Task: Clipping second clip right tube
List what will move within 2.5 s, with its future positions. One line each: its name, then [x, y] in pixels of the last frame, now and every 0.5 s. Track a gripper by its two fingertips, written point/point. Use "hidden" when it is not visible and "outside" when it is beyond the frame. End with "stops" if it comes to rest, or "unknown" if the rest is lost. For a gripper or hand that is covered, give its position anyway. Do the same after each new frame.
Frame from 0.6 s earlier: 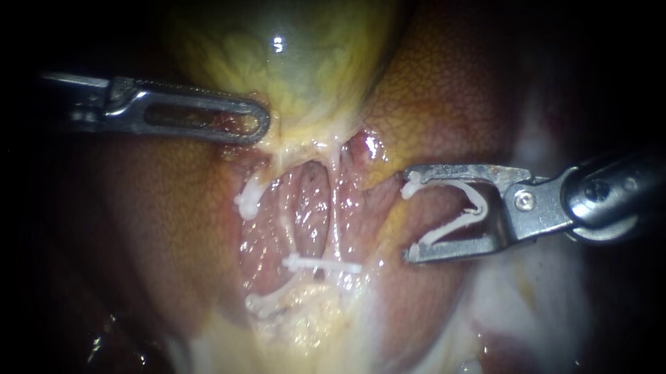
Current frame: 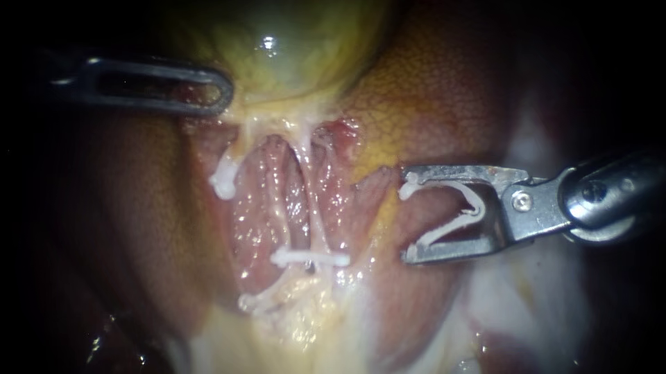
white surgical clip: [442, 215] [411, 210] [371, 215] [331, 221] [313, 236] [306, 246]
left gripper: [232, 88]/[230, 96] [218, 77]/[214, 84] [219, 79]/[216, 87] stops
right gripper: [402, 173]/[403, 257] [373, 170]/[366, 250] [337, 181]/[328, 254] [301, 192]/[290, 258] [278, 212]/[275, 275] [262, 234]/[264, 276]

